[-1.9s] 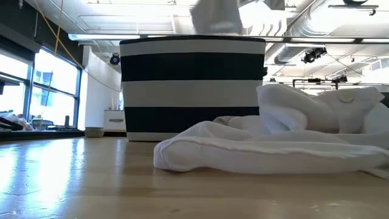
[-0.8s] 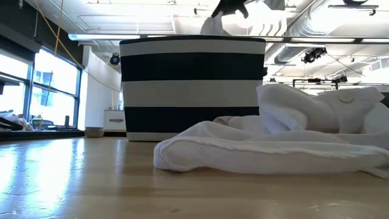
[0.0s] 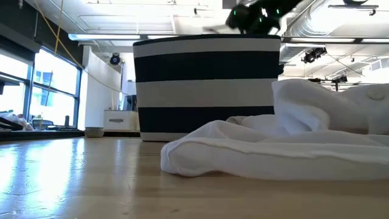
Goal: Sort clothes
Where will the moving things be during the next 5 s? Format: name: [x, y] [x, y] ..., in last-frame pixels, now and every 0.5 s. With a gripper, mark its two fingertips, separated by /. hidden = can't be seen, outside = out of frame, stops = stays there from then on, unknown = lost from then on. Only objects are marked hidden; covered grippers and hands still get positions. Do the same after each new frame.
black and white striped basket: [207, 88] [207, 88] [207, 88] [205, 89] [195, 89] stops
white buttoned shirt: [300, 137] [300, 137] [300, 137] [300, 137] [300, 137] [300, 137] [300, 137] [300, 137] [316, 139] [320, 140] [320, 140]
robot's left gripper: outside [139, 9]/[141, 3] [146, 52]/[148, 51] [138, 50]/[139, 49] [123, 54]/[124, 53] [139, 20]/[140, 18] [137, 13]/[139, 11] [139, 8]/[139, 6] [138, 11]/[139, 9] stops
robot's right gripper: [224, 83]/[224, 83] [223, 30]/[227, 35] [256, 29]/[262, 34] [259, 67]/[266, 69] [241, 44]/[247, 47] outside/[247, 9] [302, 1]/[300, 12] [285, 105]/[277, 105] [298, 136]/[298, 136] outside [222, 15]/[222, 15]

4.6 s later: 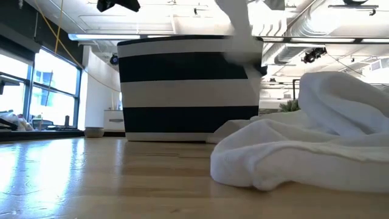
black and white striped basket: [190, 88] [193, 88] [195, 88] [197, 88] stops
white buttoned shirt: [320, 140] [320, 140] [320, 140] [320, 140] [320, 140] [320, 140] [320, 141] [320, 143] [320, 144] [269, 73] [247, 8]
robot's left gripper: [138, 11]/[139, 9] [138, 11]/[139, 9] [138, 11]/[139, 9] [138, 11]/[139, 9] [138, 12]/[139, 10] [136, 14]/[137, 12] [137, 12]/[138, 10] [136, 13]/[138, 11] [140, 16]/[141, 14] [146, 12]/[147, 10] outside
robot's right gripper: outside [227, 32]/[227, 32] [247, 63]/[248, 64] [212, 14]/[215, 23] [197, 92]/[202, 96] [198, 45]/[203, 51] outside [334, 61]/[344, 72] [323, 152]/[338, 157] [289, 12]/[289, 13] outside

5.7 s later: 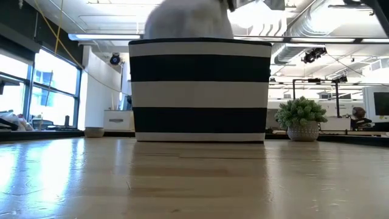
white buttoned shirt: [190, 29] [195, 37] [201, 45] [207, 54] hidden hidden hidden hidden hidden hidden hidden
robot's left gripper: outside outside outside outside outside outside [173, 6]/[174, 4] [168, 74]/[169, 73] [158, 58]/[159, 58] outside outside
robot's right gripper: outside [211, 93]/[212, 93] [218, 60]/[225, 66] [197, 30]/[204, 38] [199, 101]/[207, 106] [195, 62]/[201, 66] [197, 35]/[203, 41] [213, 87]/[220, 90] [228, 14]/[234, 25] outside outside

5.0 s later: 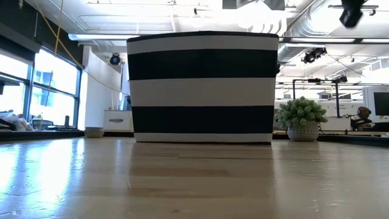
robot's left gripper: outside outside outside outside outside outside outside outside outside [108, 39]/[108, 39] [109, 76]/[109, 76]
robot's right gripper: outside [305, 37]/[300, 53] [311, 79]/[309, 92] [328, 65]/[321, 81] [323, 68]/[318, 84] [316, 71]/[309, 80] [315, 45]/[303, 53] [304, 63]/[296, 70] stops

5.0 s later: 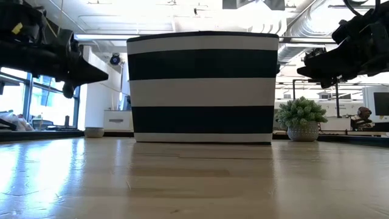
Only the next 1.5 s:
robot's left gripper: [109, 76]/[109, 76] [103, 57]/[103, 56] [95, 51]/[92, 48] [95, 51]/[92, 48]

